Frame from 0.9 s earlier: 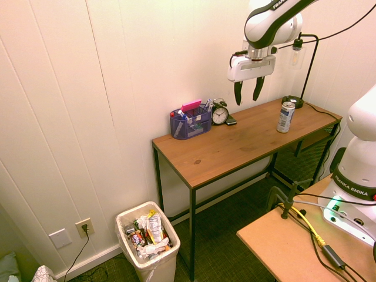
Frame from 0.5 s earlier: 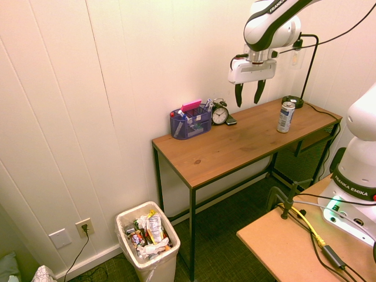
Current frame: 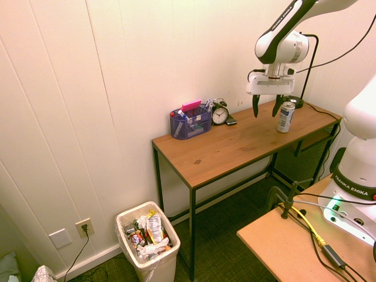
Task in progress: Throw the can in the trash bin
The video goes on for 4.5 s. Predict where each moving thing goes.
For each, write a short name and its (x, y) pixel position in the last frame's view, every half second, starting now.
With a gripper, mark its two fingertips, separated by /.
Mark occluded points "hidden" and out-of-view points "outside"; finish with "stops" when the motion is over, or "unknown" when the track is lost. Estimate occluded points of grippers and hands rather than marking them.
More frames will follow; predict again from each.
silver and blue drink can: (286, 118) (286, 118) (286, 118) (285, 118) (277, 114) (266, 106) (254, 98) (226, 102) (188, 115) (150, 128)
robot gripper: (256, 118)/(274, 117) (273, 122)/(291, 125) (275, 117)/(293, 120) (273, 117)/(291, 120) (267, 115)/(284, 117) (257, 108)/(272, 110) (248, 101)/(260, 102) (222, 107)/(233, 106) (184, 122)/(196, 118) (147, 136)/(159, 130)

